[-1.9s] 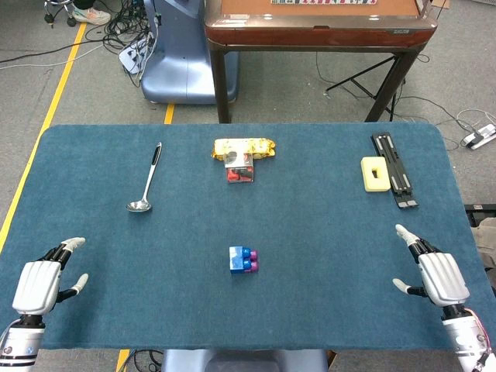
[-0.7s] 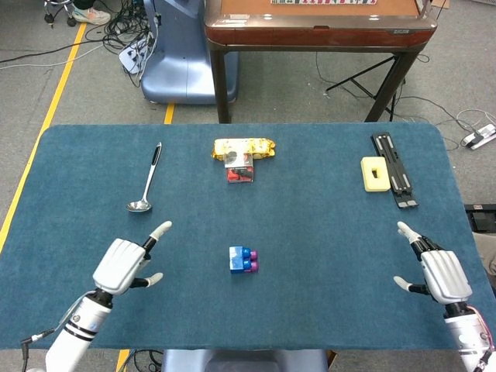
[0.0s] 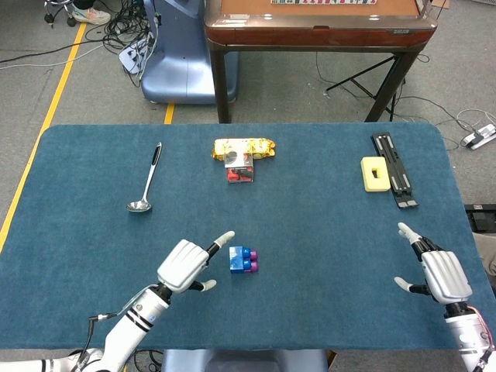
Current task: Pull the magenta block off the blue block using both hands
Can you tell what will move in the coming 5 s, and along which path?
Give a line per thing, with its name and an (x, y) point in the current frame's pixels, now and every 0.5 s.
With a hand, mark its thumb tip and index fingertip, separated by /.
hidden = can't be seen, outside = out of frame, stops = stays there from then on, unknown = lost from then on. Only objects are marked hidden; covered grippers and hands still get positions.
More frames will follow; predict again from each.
blue block: (239, 260) (239, 260) (239, 260) (239, 260) (239, 260) (239, 258) (239, 258) (239, 258) (239, 259) (236, 257) (231, 249)
magenta block: (250, 261) (250, 261) (250, 261) (250, 261) (250, 261) (250, 261) (250, 261) (250, 261) (250, 262) (247, 260) (243, 251)
left hand: (215, 283)/(233, 233) (230, 284)/(250, 236) (236, 281)/(255, 234) (240, 278)/(258, 231) (240, 275)/(258, 230) (236, 272)/(251, 230) (233, 271)/(246, 236) (233, 271)/(245, 241) (234, 271)/(244, 244) (231, 270)/(240, 243) (228, 264)/(232, 235)
right hand: (395, 279)/(399, 224) (395, 280)/(399, 225) (396, 278)/(400, 223) (397, 277)/(402, 222) (396, 278)/(401, 223) (394, 279)/(399, 224) (393, 279)/(398, 225) (392, 280)/(396, 226) (391, 280)/(394, 226) (388, 278)/(391, 224) (375, 266)/(377, 213)

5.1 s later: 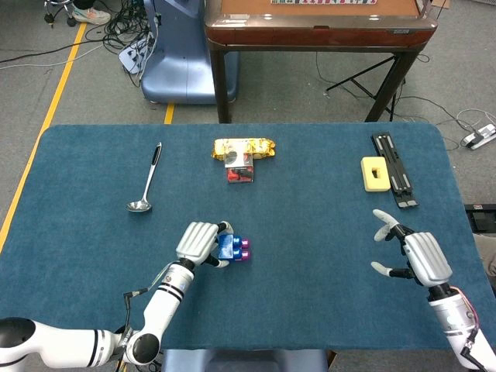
blue block: (229, 247) (226, 230) (222, 216) (223, 212) (225, 212) (223, 212) (225, 213) (227, 215) (229, 217) (232, 220) (232, 221)
magenta block: (242, 249) (241, 230) (239, 215) (238, 212) (239, 213) (238, 213) (239, 215) (241, 216) (243, 218) (245, 222) (246, 222)
left hand: (228, 263)/(231, 233) (228, 246)/(224, 216) (227, 232)/(219, 201) (228, 229)/(219, 197) (230, 229)/(221, 196) (229, 228)/(220, 195) (231, 230)/(222, 197) (233, 231)/(225, 198) (234, 232)/(226, 200) (236, 236)/(229, 203) (236, 237)/(230, 204)
right hand: (372, 263)/(374, 211) (345, 252)/(340, 200) (319, 241)/(311, 190) (302, 230)/(294, 180) (286, 230)/(277, 181) (274, 230)/(265, 181) (261, 229)/(252, 183) (250, 230)/(239, 184) (243, 233)/(233, 188) (243, 237)/(231, 193) (243, 238)/(236, 205)

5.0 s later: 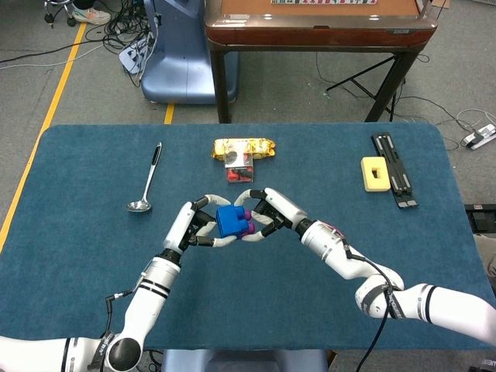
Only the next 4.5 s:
blue block: (232, 221) (231, 222) (232, 224) (231, 226) (230, 232) (230, 249) (225, 258) (215, 259) stops
magenta block: (246, 222) (248, 222) (251, 222) (256, 221) (267, 222) (288, 227) (301, 234) hidden (320, 229) (320, 229)
left hand: (236, 237)/(230, 204) (235, 238)/(229, 205) (236, 240)/(230, 207) (235, 242)/(230, 209) (232, 248)/(229, 216) (230, 265)/(232, 234) (225, 271)/(228, 238) (212, 266)/(213, 217) (160, 251)/(158, 204) (95, 253)/(88, 209)
right hand: (243, 238)/(236, 205) (245, 236)/(238, 205) (249, 236)/(241, 206) (255, 236)/(247, 206) (267, 237)/(259, 208) (289, 242)/(279, 214) (304, 248)/(292, 219) (309, 247)/(293, 200) (338, 246)/(326, 195) (381, 254)/(377, 200)

